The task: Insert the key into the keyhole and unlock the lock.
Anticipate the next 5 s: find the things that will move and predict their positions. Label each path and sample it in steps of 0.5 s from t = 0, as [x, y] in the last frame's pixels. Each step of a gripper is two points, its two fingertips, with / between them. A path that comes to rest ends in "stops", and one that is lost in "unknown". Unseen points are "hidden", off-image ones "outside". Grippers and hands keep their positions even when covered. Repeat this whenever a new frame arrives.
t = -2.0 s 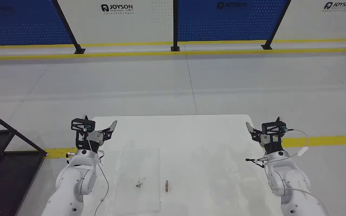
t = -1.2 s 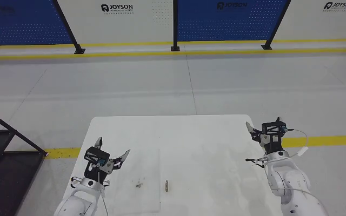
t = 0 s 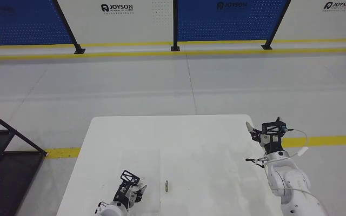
small silver key: [139, 185] [139, 185] hidden hidden hidden hidden hidden [138, 178] [136, 186] [131, 186] [131, 185]
robot's left gripper: [129, 177]/[149, 188] [135, 178]/[147, 186] [135, 180]/[145, 186] [139, 181]/[144, 185] [134, 178]/[146, 186] [137, 179]/[146, 185] [139, 181]/[139, 182] [140, 178]/[141, 178] [137, 184]/[137, 184] [130, 186]/[130, 186] [130, 186]/[130, 186]
robot's right gripper: [245, 123]/[279, 119] [245, 123]/[279, 119] [245, 123]/[279, 119] [245, 123]/[279, 119] [245, 123]/[279, 119] [245, 123]/[279, 119] [245, 123]/[279, 119] [245, 123]/[279, 119] [245, 123]/[279, 119] [232, 130]/[265, 122] [220, 142]/[251, 128]

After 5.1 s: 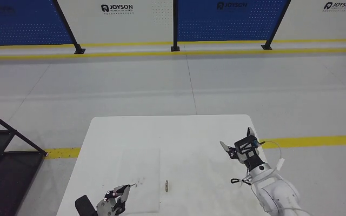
small silver key: [131, 185] [128, 186] [127, 186] [127, 186] [127, 186] [127, 186] [127, 184] [128, 181] [129, 181] [129, 181] [136, 177]
brass padlock: [167, 186] [167, 186] [167, 186] hidden hidden [174, 172] [174, 170] [174, 166] [175, 164] [176, 162] [177, 158]
robot's right gripper: [219, 143]/[249, 129] [169, 204]/[185, 173] [159, 197]/[180, 172] [160, 191]/[171, 176] [164, 182]/[164, 181] [168, 173]/[168, 173] [170, 171]/[171, 170] [171, 164]/[171, 164] [174, 159]/[174, 158] [174, 159]/[174, 159] [173, 150]/[174, 150]

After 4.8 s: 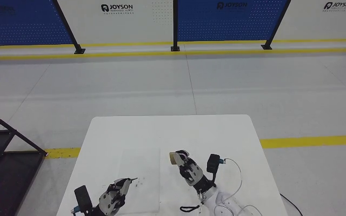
small silver key: [133, 179] [140, 173] [147, 167] [152, 165] [157, 162] [161, 160] [164, 160] [166, 160] [167, 161] [167, 164] [167, 164]
robot's left gripper: [130, 178]/[130, 179] [135, 174]/[135, 175] [141, 167]/[141, 167] [145, 160]/[145, 160] [153, 160]/[153, 160] [155, 158]/[155, 158] [157, 158]/[157, 158] [159, 156]/[161, 163] [151, 156]/[155, 180] [160, 163]/[161, 174] [161, 164]/[162, 167]

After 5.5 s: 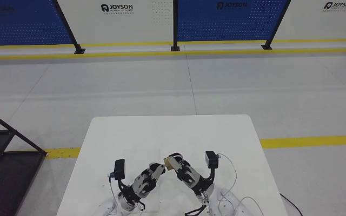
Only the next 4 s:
small silver key: [167, 165] [167, 166] [167, 167] [167, 167] [167, 166] [168, 164] [154, 180] [145, 190] [147, 188]
brass padlock: [174, 161] [174, 162] [173, 162] [174, 162] [174, 161] [176, 160] [158, 174] [147, 183] [150, 182]
robot's left gripper: [163, 165]/[163, 165] [164, 167]/[164, 167] [163, 168]/[164, 169] [164, 169]/[165, 169] [164, 168]/[165, 168] [154, 162]/[167, 170] [103, 151]/[135, 172] [90, 151]/[123, 169] [90, 151]/[123, 169]
robot's right gripper: [168, 158]/[168, 157] [169, 158]/[169, 157] [169, 157]/[169, 157] [169, 157]/[169, 156] [169, 157]/[169, 157] [170, 157]/[170, 156] [154, 167]/[155, 167] [140, 184]/[143, 181] [133, 194]/[153, 174]

